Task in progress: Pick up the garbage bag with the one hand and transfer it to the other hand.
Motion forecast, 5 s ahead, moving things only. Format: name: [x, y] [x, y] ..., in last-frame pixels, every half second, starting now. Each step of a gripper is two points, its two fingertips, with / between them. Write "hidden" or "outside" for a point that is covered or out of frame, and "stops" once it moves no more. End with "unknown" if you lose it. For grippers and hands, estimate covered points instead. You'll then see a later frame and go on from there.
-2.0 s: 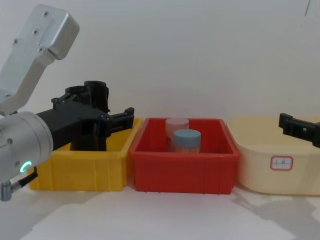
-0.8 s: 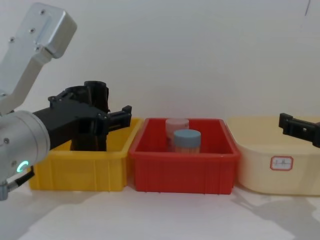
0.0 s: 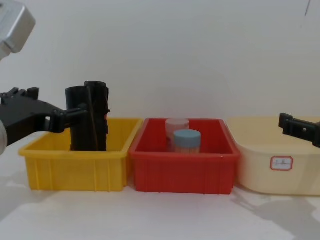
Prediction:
black garbage bag roll: [82, 129] [82, 129] [82, 129] [82, 129] [82, 129] [80, 129] [86, 113] [103, 95] [138, 73] [182, 57] [235, 49]
robot's left gripper: [41, 92]/[86, 109] [40, 100]/[84, 114] [54, 97]/[96, 110] [57, 98]/[98, 109] [64, 106]/[104, 116] [70, 106]/[96, 111] [74, 94]/[92, 97] [97, 68]/[112, 71] [134, 45]/[148, 48] [180, 27]/[195, 29] [234, 17]/[250, 16]

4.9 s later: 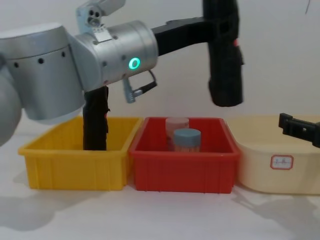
black garbage bag roll: [223, 48] [282, 51] [300, 63] [303, 64] [304, 65] [304, 64] [304, 63] [304, 62] [310, 63] [315, 64] [319, 65]
robot's left gripper: [220, 18]/[235, 18] [282, 21]/[299, 20] [299, 29]/[316, 27] [301, 31]/[318, 30] [302, 32]/[319, 30] [302, 32]/[319, 30] [302, 32]/[319, 30] [302, 32]/[319, 30] [302, 32]/outside [294, 34]/outside [290, 34]/outside
robot's right gripper: [281, 117]/outside [281, 117]/outside [281, 117]/outside [281, 116]/outside [280, 109]/outside [281, 104]/outside [280, 91]/[309, 86] [278, 83]/[302, 79] [279, 79]/[303, 76] [285, 80]/[309, 78] [316, 82]/outside

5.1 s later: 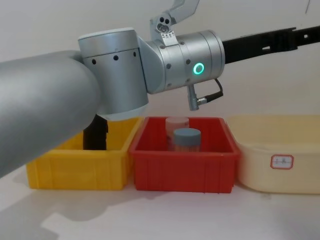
robot's left gripper: [290, 34]/outside [289, 33]/outside [257, 29]/[301, 25] [205, 24]/[247, 20] [148, 18]/[189, 16] [88, 22]/[130, 22] [35, 30]/[80, 30] [15, 32]/[61, 33] [9, 33]/[55, 34] stops
robot's right gripper: outside outside outside outside [272, 78]/[305, 66] [232, 92]/[262, 80] [204, 98]/[231, 87] [184, 115]/[210, 104] [175, 131]/[199, 118] [170, 136]/[194, 122] [169, 136]/[193, 122]

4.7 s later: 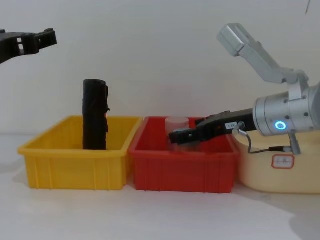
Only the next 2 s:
toothpick jar with blue lid: [187, 152] [187, 152] [191, 137] [195, 117] [230, 74]
robot's right gripper: [170, 135]/[194, 122] [170, 139]/[193, 125] [175, 137]/[191, 127] [181, 102]/[198, 94] [216, 58]/[235, 51]

